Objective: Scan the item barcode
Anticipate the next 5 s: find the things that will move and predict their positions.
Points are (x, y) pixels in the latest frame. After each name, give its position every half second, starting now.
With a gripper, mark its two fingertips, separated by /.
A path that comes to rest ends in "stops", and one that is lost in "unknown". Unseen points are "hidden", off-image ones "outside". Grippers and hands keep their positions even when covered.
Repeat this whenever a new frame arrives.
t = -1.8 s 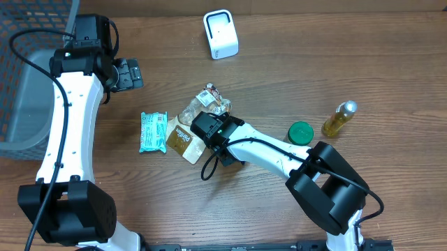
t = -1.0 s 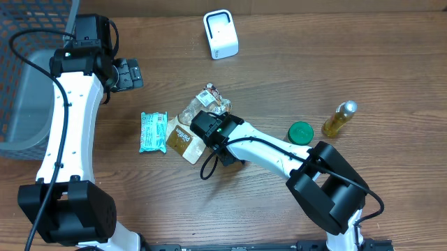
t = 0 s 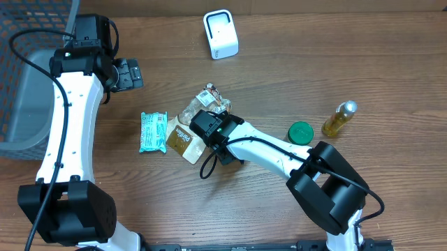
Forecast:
small teal tissue pack: hidden (233, 137) (231, 135) (231, 131) (222, 95) (210, 52) (208, 23) (211, 12) (213, 14) (222, 19) (228, 42)
robot's right gripper: (239, 148)/(239, 148) (234, 137)/(234, 137) (231, 136)/(231, 136) (230, 136)/(230, 136) (224, 99)/(224, 99) (211, 47)/(211, 47) (204, 21)/(204, 21) (214, 11)/(214, 11) (215, 14)/(215, 14) (222, 19)/(222, 19) (220, 31)/(220, 31)

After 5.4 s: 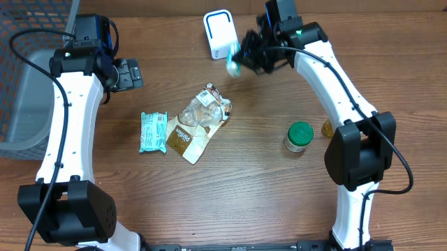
small teal tissue pack: (233, 60) (263, 109) (278, 120) stops
robot's right gripper: (237, 63)/(237, 63) (264, 117)/(264, 117) (277, 117)/(278, 117) (282, 117)/(287, 117) (278, 110)/(285, 111) (252, 102)/(258, 103) (225, 97)/(254, 100) (221, 90)/(252, 92) stops

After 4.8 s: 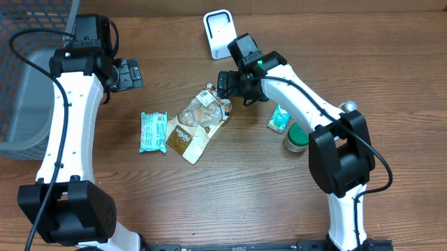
robot's right gripper: (222, 91)/(253, 93) (222, 91)/(252, 93) (221, 90)/(252, 92) (217, 93)/(247, 96) (217, 95)/(247, 98) (212, 98)/(242, 100) (206, 102)/(237, 102) (204, 99)/(234, 100) (184, 102)/(215, 100) (178, 113)/(189, 111) (177, 118)/(178, 118)

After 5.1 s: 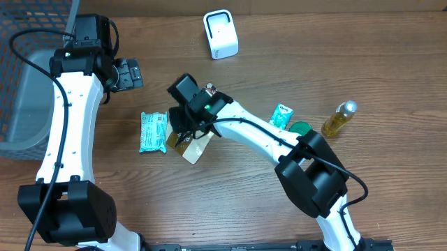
beige and brown snack pouch with clear window: (198, 124) (198, 124) (198, 124) (205, 133) (221, 142) (221, 142) (221, 142) (233, 139) (239, 137) stops
robot's right gripper: (177, 122)/(178, 122) (182, 126)/(183, 125) (186, 132)/(191, 131) (202, 146)/(204, 146) (211, 137)/(212, 137) (188, 131)/(190, 130) (196, 136)/(198, 135) (205, 146)/(208, 145) (217, 159)/(221, 158) (223, 163)/(230, 161) (216, 148)/(232, 143)

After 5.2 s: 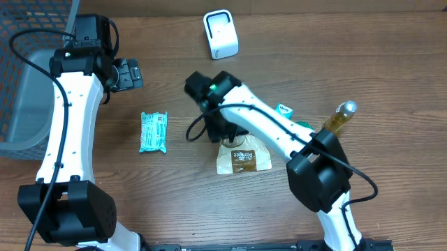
beige and brown snack pouch with clear window: (242, 137) (238, 136) (235, 136) (234, 136) (234, 136) (231, 135) (224, 133) (218, 131) stops
robot's left gripper: (95, 88)/(132, 79) (95, 88)/(132, 79) (95, 88)/(132, 79) (95, 88)/(132, 79) (95, 88)/(132, 79) (95, 88)/(132, 79) (95, 88)/(132, 79) (95, 88)/(132, 79) (95, 88)/(132, 79) (122, 82)/(151, 75) (198, 96)/(198, 96)
robot's right gripper: (223, 137)/(240, 132) (237, 121)/(258, 120) (220, 117)/(242, 115) (217, 124)/(241, 121) (232, 139)/(257, 131) (237, 139)/(257, 132) (232, 133)/(246, 128) (211, 132)/(225, 126) (220, 142)/(239, 139) (221, 140)/(246, 138) (226, 134)/(252, 135)

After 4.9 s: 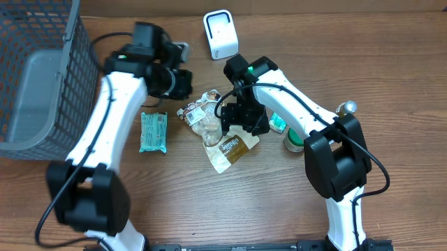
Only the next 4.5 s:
robot's left gripper: (190, 90)/(190, 90) (204, 110)/(205, 110) (205, 111)/(205, 111) (204, 108)/(205, 108) (200, 113)/(200, 113) (194, 118)/(194, 118) (201, 101)/(201, 101) (208, 107)/(208, 107) (198, 114)/(198, 114) (193, 114)/(195, 114)
robot's right gripper: (226, 135)/(252, 135) (215, 132)/(246, 133) (212, 146)/(229, 145) (223, 154)/(241, 154) (224, 152)/(242, 152) (225, 151)/(244, 150) (224, 149)/(245, 149) (220, 149)/(250, 147) (224, 139)/(255, 141) (220, 126)/(250, 130)

